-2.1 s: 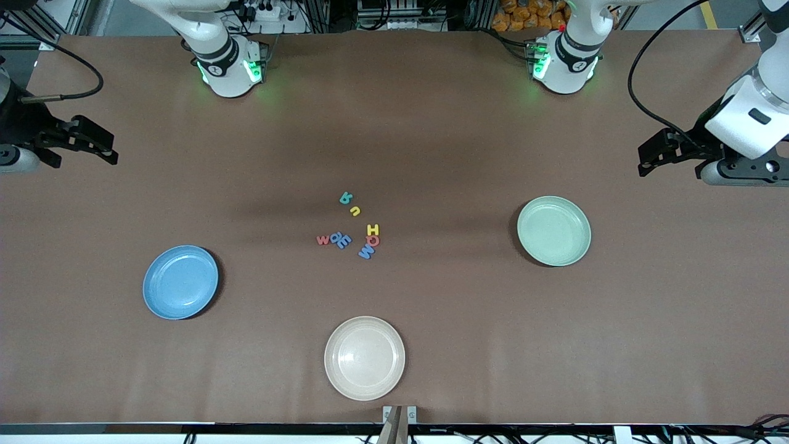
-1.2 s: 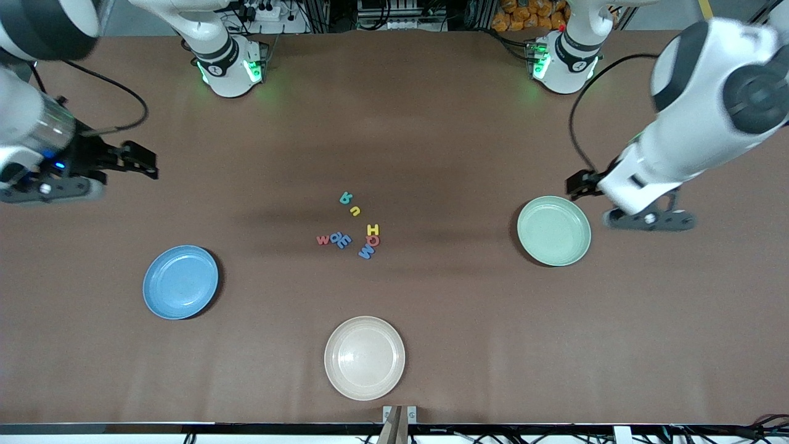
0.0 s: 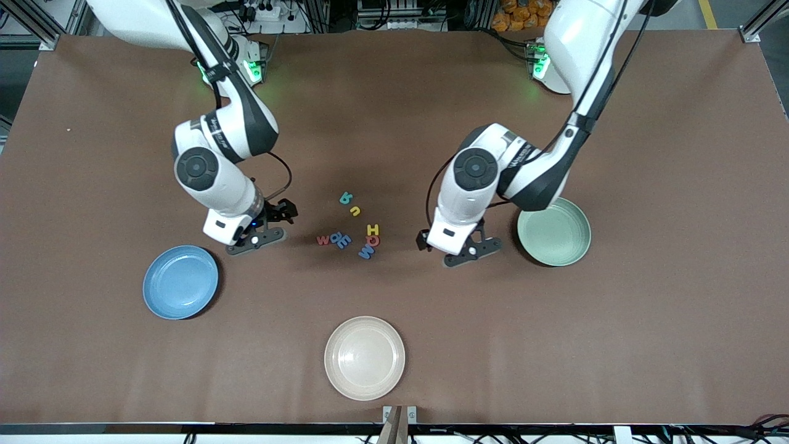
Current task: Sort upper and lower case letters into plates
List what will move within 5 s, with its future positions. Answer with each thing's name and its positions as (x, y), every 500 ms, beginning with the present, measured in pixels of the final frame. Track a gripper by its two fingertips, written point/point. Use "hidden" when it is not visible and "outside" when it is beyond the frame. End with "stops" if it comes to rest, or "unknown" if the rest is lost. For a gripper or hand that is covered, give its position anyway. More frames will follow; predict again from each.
robot's left gripper: (427, 248)/(460, 236) (400, 237)/(429, 221) (385, 233)/(410, 213) (377, 242)/(403, 225) (375, 245)/(406, 234) (382, 254)/(413, 243) (371, 245)/(403, 235) (367, 240)/(399, 231) (366, 237)/(397, 229) (361, 228)/(393, 226) (363, 224)/(394, 222)
robot's right gripper: (257, 232)/(291, 220) (272, 241)/(303, 227) (289, 245)/(317, 228) (295, 244)/(322, 225) (308, 246)/(331, 225) (309, 247)/(330, 224) (310, 250)/(331, 227) (318, 248)/(325, 240) (299, 255)/(307, 247) (219, 270)/(230, 264) (184, 274)/(195, 268)

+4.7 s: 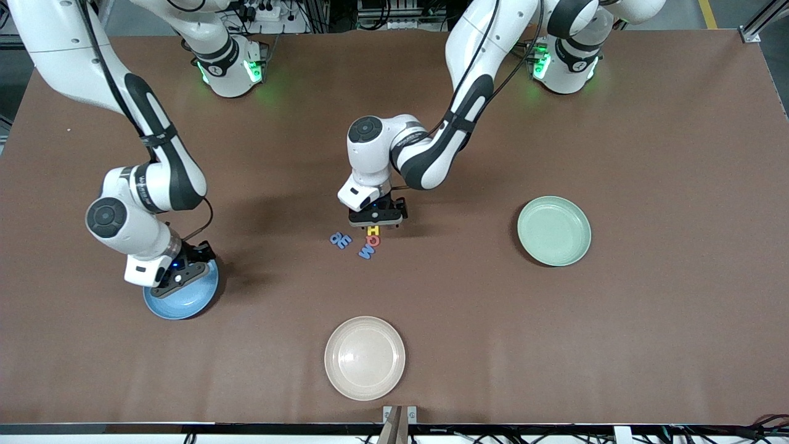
robot's left gripper: (363, 226)/(394, 224) (361, 223)/(392, 222) (363, 224)/(385, 223) (365, 225)/(382, 224) (367, 230)/(385, 229) (367, 231)/(384, 229) (369, 231)/(380, 230) (375, 230)/(386, 229) (439, 228)/(450, 226) (533, 234)/(545, 233) (538, 216)/(550, 215)
robot's right gripper: (195, 273)/(206, 266) (172, 277)/(188, 268) (157, 283)/(189, 266) (148, 284)/(180, 266) (151, 284)/(183, 266) (173, 286)/(204, 266) (182, 284)/(211, 264) (193, 283)/(222, 262) (204, 282)/(232, 260) (278, 262)/(302, 238) (332, 230)/(356, 210)

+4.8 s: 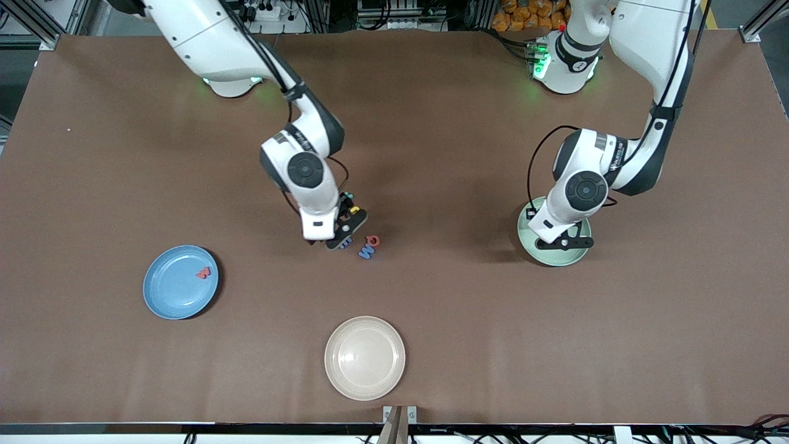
yellow letter u: (355, 211) hidden hidden hidden hidden hidden hidden hidden hidden hidden (179, 282)
robot's left gripper: (541, 219)/(553, 219) (531, 215)/(555, 214) (512, 225)/(544, 217) (497, 240)/(529, 231) (487, 244)/(518, 231) (486, 246)/(517, 234) (486, 247)/(517, 235) (470, 250)/(503, 239) (456, 257)/(493, 254) (393, 251)/(427, 257) (367, 236)/(398, 244)
robot's right gripper: (321, 238)/(344, 216) (340, 222)/(365, 205) (340, 222)/(365, 205) (345, 220)/(370, 203) (344, 218)/(369, 202) (347, 217)/(367, 204) (353, 213)/(361, 209) (334, 231)/(343, 227) (221, 276)/(231, 273) (158, 281)/(168, 278) (155, 282)/(186, 273)

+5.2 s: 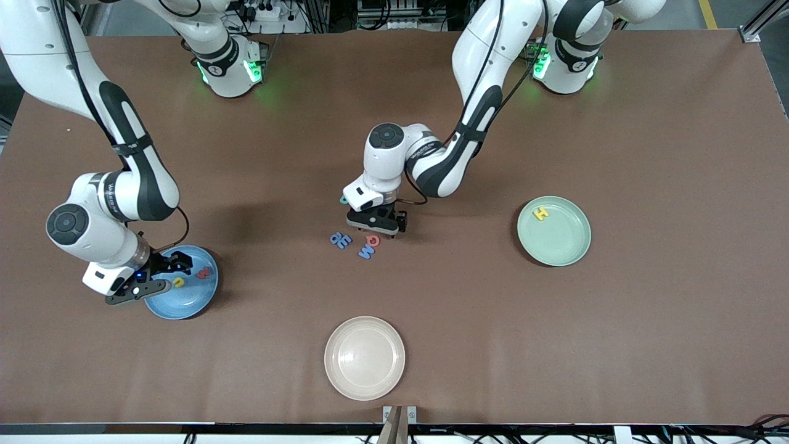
red letter Q: (372, 241) (372, 241) (372, 241) (373, 241) (374, 241) (375, 241) (382, 244) (412, 260) hidden hidden hidden
robot's left gripper: (360, 228)/(390, 235) (360, 235)/(390, 242) (361, 238)/(384, 244) (364, 240)/(381, 243) (365, 240)/(380, 243) (365, 240)/(379, 243) (374, 242)/(388, 244) (405, 258)/(420, 259) (477, 272)/(493, 272) (535, 240)/(551, 241) (545, 228)/(560, 230)
robot's right gripper: (153, 282)/(187, 272) (155, 282)/(189, 271) (155, 282)/(189, 272) (156, 282)/(190, 272) (157, 282)/(191, 272) (167, 283)/(200, 271) (189, 281)/(222, 269) (232, 272)/(261, 254) (297, 254)/(320, 230) (326, 246)/(347, 222) (323, 249)/(344, 226)

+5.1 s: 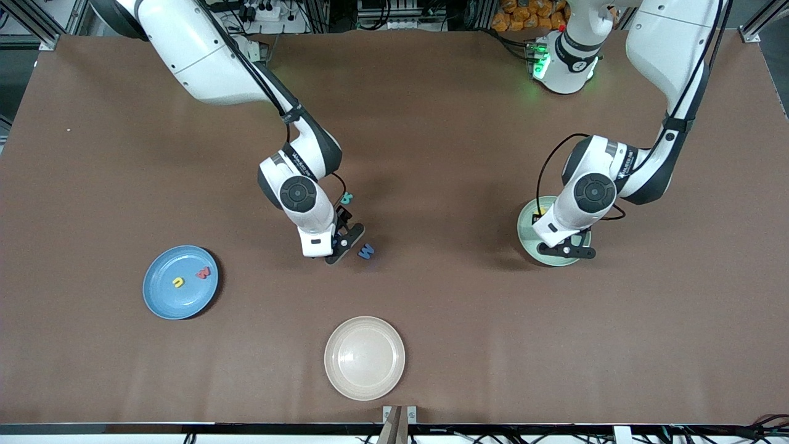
robot's left gripper: (545, 230)/(561, 231) (527, 229)/(561, 233) (478, 239)/(512, 236) (461, 250)/(493, 242) (444, 256)/(472, 241) (426, 262)/(454, 246) (414, 258)/(449, 265) (387, 248)/(419, 262) (358, 234)/(385, 248) (354, 243)/(382, 257) (355, 249)/(375, 259)
robot's right gripper: (322, 250)/(343, 226) (322, 251)/(343, 227) (323, 251)/(345, 228) (324, 250)/(344, 229) (329, 246)/(338, 236) (304, 260)/(315, 251) (200, 288)/(213, 279) (170, 278)/(183, 271) (163, 274)/(178, 270) (153, 276)/(187, 267) (153, 276)/(187, 267)

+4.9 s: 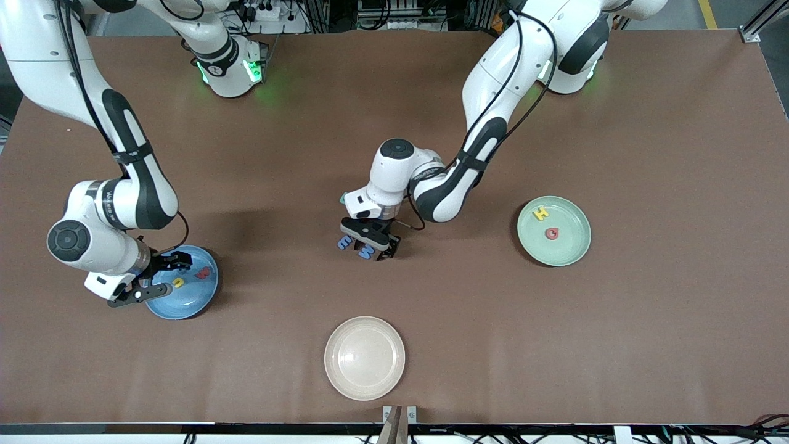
blue letter M: (366, 252) (366, 252) (367, 252) (378, 264) hidden hidden hidden hidden (540, 228) stops
robot's left gripper: (355, 248)/(377, 259) (357, 252)/(369, 257) (358, 252)/(369, 258) (373, 266)/(384, 270) (413, 271)/(425, 274) (511, 270)/(524, 274) (546, 224)/(558, 227) (538, 223)/(559, 229) (525, 223)/(558, 231) (480, 225)/(515, 228) (478, 232)/(514, 237)
robot's right gripper: (153, 276)/(187, 267) (153, 276)/(187, 267) (155, 276)/(189, 266) (167, 275)/(200, 267) (218, 265)/(251, 265) (276, 249)/(307, 259) (317, 237)/(341, 255) (331, 230)/(353, 250) (334, 231)/(356, 250) (341, 238)/(353, 249) (343, 243)/(350, 249)

